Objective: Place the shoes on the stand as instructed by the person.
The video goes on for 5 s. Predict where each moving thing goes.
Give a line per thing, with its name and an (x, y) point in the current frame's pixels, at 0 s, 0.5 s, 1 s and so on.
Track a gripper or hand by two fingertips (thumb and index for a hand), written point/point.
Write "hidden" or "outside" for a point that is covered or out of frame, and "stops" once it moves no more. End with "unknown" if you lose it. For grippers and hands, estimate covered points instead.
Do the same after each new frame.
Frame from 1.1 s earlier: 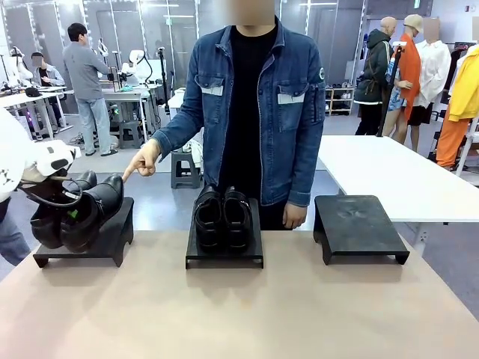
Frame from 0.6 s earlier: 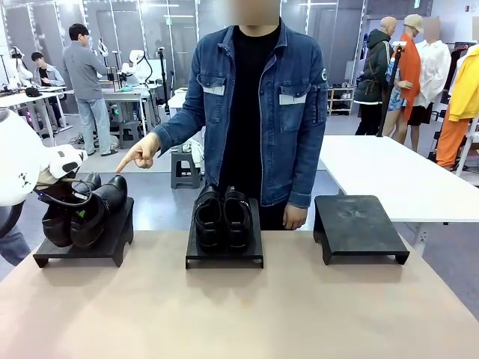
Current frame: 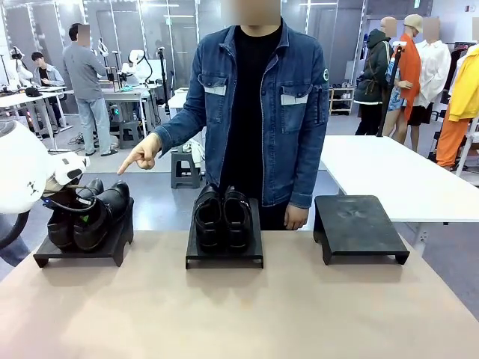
hand on the left: (144, 162)/(118, 174) (145, 162)/(129, 168) (174, 190)/(168, 188) (195, 208)/(195, 213) (191, 215)/(188, 219) (190, 216)/(187, 221) (189, 218)/(186, 223) (190, 219)/(187, 224) (190, 220)/(188, 225) (189, 221)/(186, 227) (186, 223)/(183, 228)
hand on the right: (286, 224)/(290, 230) (287, 224)/(292, 230) (289, 222)/(293, 228) (288, 220)/(292, 226) (284, 219)/(288, 224) (280, 218)/(283, 223) (281, 220)/(285, 225) (278, 222)/(282, 227) (275, 224)/(279, 229) (272, 224)/(277, 229) (270, 224)/(274, 229)
robot's left gripper: (86, 218)/(79, 218) (90, 214)/(68, 212) (88, 211)/(60, 208) (88, 213)/(58, 209) (88, 213)/(58, 209) (88, 212)/(58, 209) (71, 204)/(45, 208) outside outside outside outside

